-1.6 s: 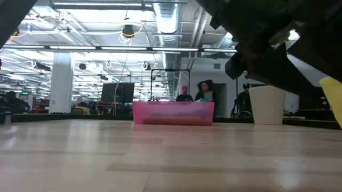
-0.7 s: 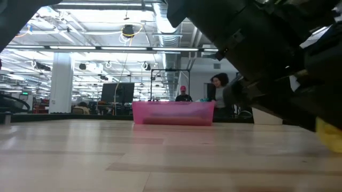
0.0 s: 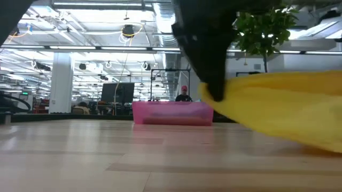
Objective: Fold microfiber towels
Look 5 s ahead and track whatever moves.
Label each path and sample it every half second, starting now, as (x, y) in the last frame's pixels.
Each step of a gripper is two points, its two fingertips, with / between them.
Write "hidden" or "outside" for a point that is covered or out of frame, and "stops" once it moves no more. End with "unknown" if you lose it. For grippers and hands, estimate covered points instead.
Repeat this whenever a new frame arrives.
yellow microfiber towel: (302, 109) (290, 112) (281, 115) (281, 115) (275, 109) (254, 75) (198, 64) (181, 72) (180, 81) (175, 90) (158, 100)
robot's left gripper: (216, 100)/(216, 100) (177, 97)/(177, 97) (176, 97)/(176, 97) (178, 97)/(178, 97) (181, 95)/(181, 95) outside outside (119, 33)/(119, 33) (87, 59)/(87, 59) (51, 53)/(51, 53) (37, 84)/(37, 84)
robot's right gripper: outside outside outside outside outside outside (273, 2)/(272, 2) (251, 21)/(251, 21) (276, 52)/(276, 52) (335, 61)/(334, 61) (275, 81)/(275, 81)

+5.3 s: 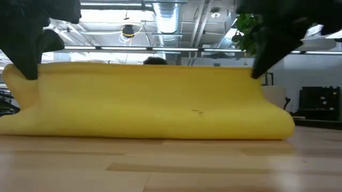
yellow microfiber towel: (147, 107) (152, 98) (158, 89) (163, 80) (166, 80) (170, 80) (169, 86) (167, 97) (164, 104) (162, 108) (160, 113)
robot's left gripper: (32, 80)/(32, 80) (39, 84)/(39, 84) (63, 40)/(63, 40) (101, 37)/(101, 37) (109, 29)/(109, 29) (102, 35)/(102, 35) (44, 57)/(44, 57) outside (35, 70)/(35, 70) (66, 79)/(66, 79) (70, 80)/(70, 80)
robot's right gripper: (254, 77)/(254, 77) (254, 87)/(254, 87) (272, 19)/(272, 19) (240, 35)/(240, 35) (241, 33)/(241, 32) (250, 36)/(250, 36) (317, 52)/(317, 52) outside (284, 52)/(284, 52) (276, 81)/(276, 80) (265, 94)/(265, 94)

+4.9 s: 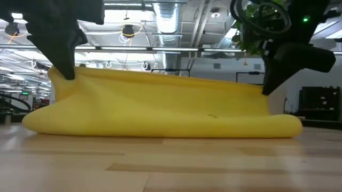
yellow microfiber towel: (160, 112) (160, 116) (160, 120) (163, 123) (166, 126) (167, 126) (167, 126) (167, 127) (158, 128) (157, 129) (155, 129)
robot's left gripper: (67, 80)/(67, 80) (70, 96)/(70, 96) (70, 105)/(70, 105) (71, 106)/(71, 107) (76, 104)/(73, 108) (98, 66)/(101, 64) (90, 118)/(92, 116) (81, 134)/(82, 134) (100, 87)/(102, 83) (90, 142)/(92, 142) (97, 95)/(97, 93)
robot's right gripper: (267, 93)/(266, 93) (261, 98)/(261, 98) (264, 111)/(263, 111) (268, 107)/(267, 107) (262, 108)/(261, 104) (237, 90)/(240, 89) (265, 114)/(265, 114) (281, 138)/(281, 136) (246, 90)/(247, 91) (249, 139)/(251, 137) (236, 79)/(238, 81)

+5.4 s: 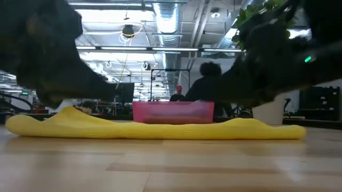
yellow microfiber towel: (155, 129) (155, 130) (156, 130) (156, 130) (158, 130) (158, 131) (158, 131) (158, 131) (155, 129) (158, 131) (162, 133)
robot's left gripper: (116, 98)/(116, 96) (110, 128)/(110, 127) (118, 93)/(119, 91) (109, 134)/(110, 134) (121, 81)/(123, 81) (98, 124)/(99, 124) (110, 88)/(112, 86) (103, 127)/(104, 127) (113, 84)/(115, 82) (94, 104)/(97, 100) (86, 136)/(90, 135)
robot's right gripper: (196, 96)/(198, 98) (191, 130)/(194, 130) (160, 80)/(164, 83) (154, 145)/(159, 144) (172, 73)/(176, 76) (206, 130)/(211, 130) (209, 87)/(212, 89) (227, 128)/(232, 128) (220, 100)/(223, 102) (214, 83)/(217, 87) (211, 118)/(214, 121)

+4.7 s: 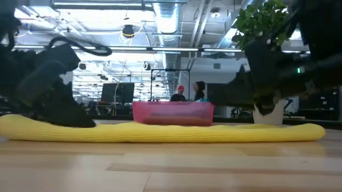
robot's left gripper: (90, 131)/(93, 130) (80, 125)/(82, 122) (72, 87)/(70, 80) (58, 142)/(54, 140) (64, 95)/(57, 89) (49, 147)/(40, 149) (38, 97)/(26, 90) (50, 121)/(44, 119) (51, 105)/(44, 99) outside (25, 101)/outside
robot's right gripper: (208, 100)/(211, 103) (216, 123)/(220, 125) (216, 124)/(220, 126) (215, 125)/(219, 126) (215, 125)/(219, 127) (216, 127)/(220, 128) (210, 92)/(213, 95) (257, 133)/(256, 134) (245, 69)/(243, 74) (261, 51)/(251, 57) (338, 112)/(313, 105)

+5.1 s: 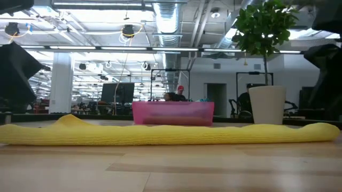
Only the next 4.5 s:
yellow microfiber towel: (166, 134) (166, 134) (170, 134) (172, 134) (173, 134) (176, 134) (178, 134) (178, 134) stops
robot's left gripper: (32, 101)/outside (74, 77)/(60, 58) (77, 75)/(66, 57) (114, 53)/(113, 33) (141, 54)/(145, 35) (121, 97)/(120, 79) (90, 142)/(88, 143) (79, 131)/(77, 132) (82, 103)/(78, 102) (98, 87)/(95, 83)
robot's right gripper: (334, 115)/(312, 107) (322, 117)/(313, 115) (339, 140)/(329, 137) outside/(330, 101) (322, 96)/(313, 96) (318, 140)/(311, 136) (310, 127)/(303, 126) (315, 100)/(298, 100) (333, 130)/(305, 125) (337, 161)/(312, 150)

